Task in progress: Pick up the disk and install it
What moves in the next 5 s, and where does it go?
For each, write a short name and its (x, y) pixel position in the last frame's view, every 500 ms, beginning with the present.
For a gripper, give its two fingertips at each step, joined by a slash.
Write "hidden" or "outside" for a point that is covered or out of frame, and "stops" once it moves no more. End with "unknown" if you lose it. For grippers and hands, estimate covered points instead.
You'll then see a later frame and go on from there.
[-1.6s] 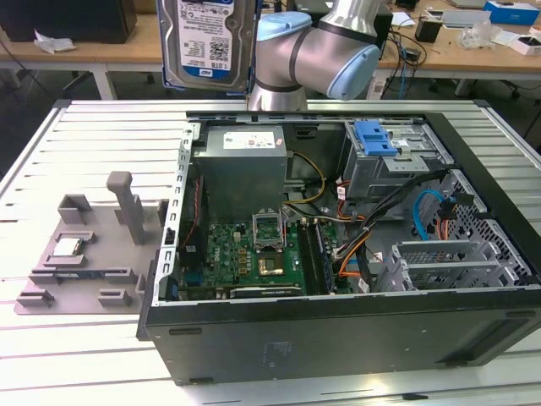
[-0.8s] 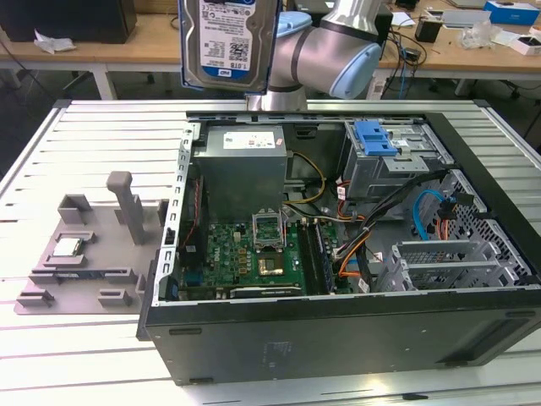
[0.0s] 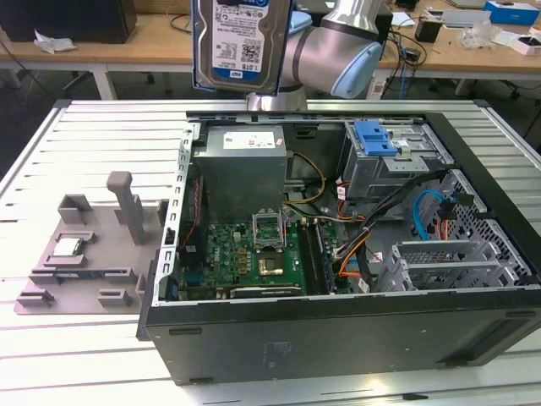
hard disk in blue caddy: (239, 23) (240, 23) (241, 24) (241, 25) (241, 26) (241, 27) (241, 29) (242, 30) (242, 32) (242, 34) (242, 37)
black two-finger gripper: (227, 5)/(229, 0) (228, 6)/(230, 0) (229, 6)/(231, 0) (229, 7)/(231, 0) (229, 8)/(231, 1) (229, 10)/(231, 1) (229, 11)/(231, 2) (229, 12)/(231, 3) (229, 14)/(231, 5) (229, 17)/(231, 7) (229, 19)/(231, 10)

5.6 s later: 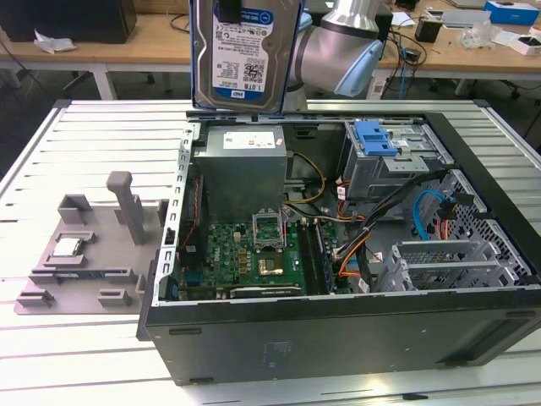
hard disk in blue caddy: (243, 41) (243, 45) (243, 49) (243, 53) (243, 57) (244, 65) (245, 74) (245, 78) (245, 83) (246, 88) (246, 93)
black two-finger gripper: (229, 23)/(231, 13) (229, 27)/(231, 16) (229, 31)/(231, 20) (229, 35)/(231, 24) (229, 39)/(231, 28) (229, 48)/(230, 37) (228, 57)/(230, 45) (228, 62)/(230, 50) (228, 67)/(230, 54) (228, 73)/(230, 59) (228, 78)/(230, 64)

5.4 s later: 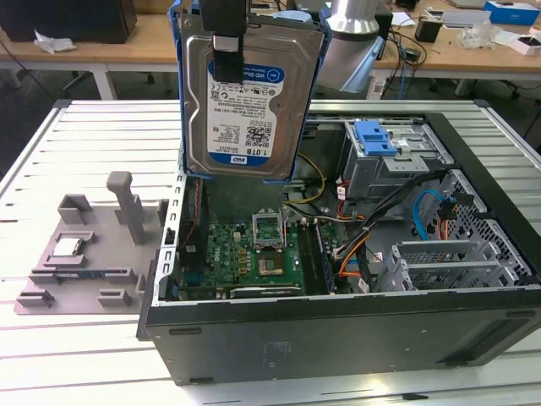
hard disk in blue caddy: (246, 96) (252, 97) (258, 97) (264, 98) (270, 98) (279, 98) (290, 99) (302, 99) (314, 99) (328, 99) (341, 100)
black two-finger gripper: (228, 82)/(230, 68) (234, 82)/(236, 68) (241, 82)/(242, 68) (247, 83)/(248, 68) (253, 83)/(254, 68) (263, 83)/(263, 69) (275, 83)/(275, 69) (288, 84)/(287, 69) (301, 84)/(300, 70) (316, 84)/(314, 70) (330, 85)/(328, 71)

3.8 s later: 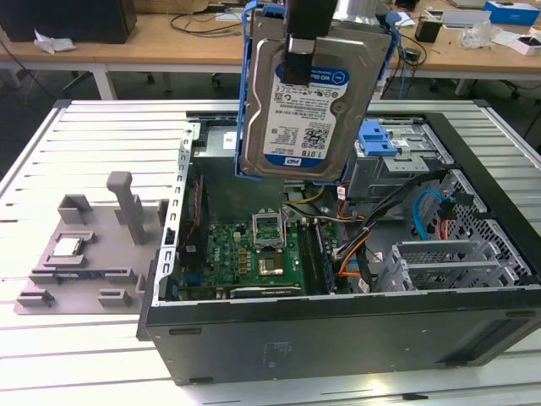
hard disk in blue caddy: (309, 99) (322, 99) (336, 99) (350, 100) (362, 100) (373, 101) (384, 101) (397, 102) (409, 103) (421, 103) (429, 108)
black two-finger gripper: (295, 84)/(294, 69) (310, 84)/(308, 70) (324, 85)/(322, 70) (339, 85)/(336, 71) (352, 85)/(348, 71) (364, 86)/(360, 71) (376, 86)/(371, 72) (391, 87)/(385, 72) (405, 88)/(399, 73) (418, 88)/(411, 74) (428, 94)/(420, 80)

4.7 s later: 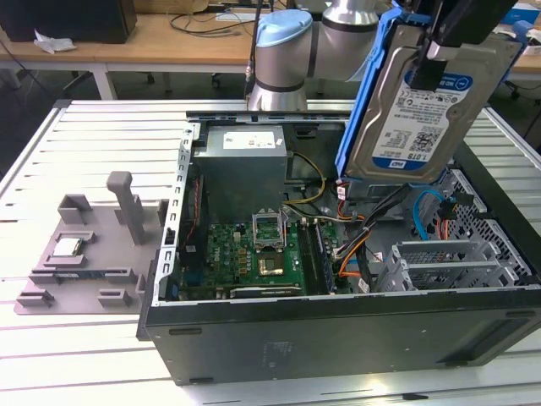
hard disk in blue caddy: (425, 103) (431, 111) (437, 119) (443, 127) (449, 133) (452, 136) (462, 140) (471, 145) (477, 157) (484, 169) (490, 181)
black two-finger gripper: (423, 89)/(416, 74) (430, 98)/(422, 83) (437, 107)/(429, 92) (444, 116)/(435, 100) (450, 124)/(441, 108) (454, 127)/(445, 111) (465, 132)/(456, 115) (477, 138)/(468, 122) (486, 150)/(477, 134) (496, 162)/(486, 146) (505, 174)/(495, 158)

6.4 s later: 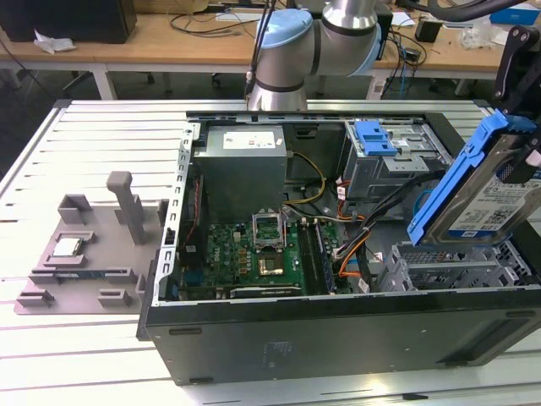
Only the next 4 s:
hard disk in blue caddy: (496, 189) (496, 189) (492, 195) (487, 203) (486, 207) (481, 213) (476, 220) (470, 226) (468, 229)
black two-finger gripper: (514, 183)/(504, 167) (514, 183)/(503, 167) (509, 188)/(499, 172) (503, 196)/(494, 180) (501, 200)/(492, 184) (496, 206)/(487, 190) (490, 213)/(481, 198) (484, 221)/(475, 205) (481, 224)/(472, 208)

